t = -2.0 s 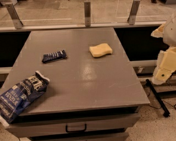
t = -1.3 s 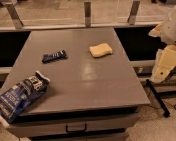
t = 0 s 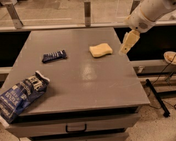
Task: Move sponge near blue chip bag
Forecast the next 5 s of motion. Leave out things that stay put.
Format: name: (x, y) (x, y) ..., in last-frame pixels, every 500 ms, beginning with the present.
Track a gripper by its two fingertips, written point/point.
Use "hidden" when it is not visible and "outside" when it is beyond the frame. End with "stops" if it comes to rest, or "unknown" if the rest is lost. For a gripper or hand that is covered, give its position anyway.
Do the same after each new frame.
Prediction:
yellow sponge: (101, 50) (101, 50) (101, 50) (101, 50) (101, 50) (101, 50) (101, 50) (101, 48) (101, 48) (102, 45) (104, 42)
robot gripper: (121, 54)/(124, 22) (119, 53)/(122, 21) (114, 52)/(119, 23) (107, 52)/(115, 25) (105, 52)/(112, 26) (104, 53)/(110, 28) (102, 56)/(108, 31) (101, 54)/(104, 39) (101, 54)/(103, 42) (101, 51)/(103, 42) (103, 48)/(105, 39)

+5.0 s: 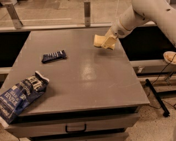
yellow sponge: (104, 42) (107, 38) (103, 46) (100, 49) (95, 54) (87, 61) (79, 70) (77, 73) (72, 78) (68, 83) (64, 85)
robot gripper: (103, 48)/(105, 39) (105, 44)/(107, 36) (100, 53)/(103, 44) (98, 55)/(100, 46) (94, 60)/(95, 51) (87, 69)/(88, 59) (81, 79)/(81, 68) (79, 81)/(78, 70) (74, 87)/(73, 76) (69, 91)/(69, 80) (65, 94)/(64, 83)

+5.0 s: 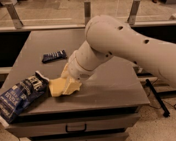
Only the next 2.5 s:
yellow sponge: (64, 85) (64, 85) (64, 87) (65, 89) stops
robot gripper: (65, 94)/(64, 83) (65, 93)/(64, 80) (69, 99)/(64, 68) (76, 102)/(68, 55) (87, 96)/(79, 48) (91, 95)/(85, 48)

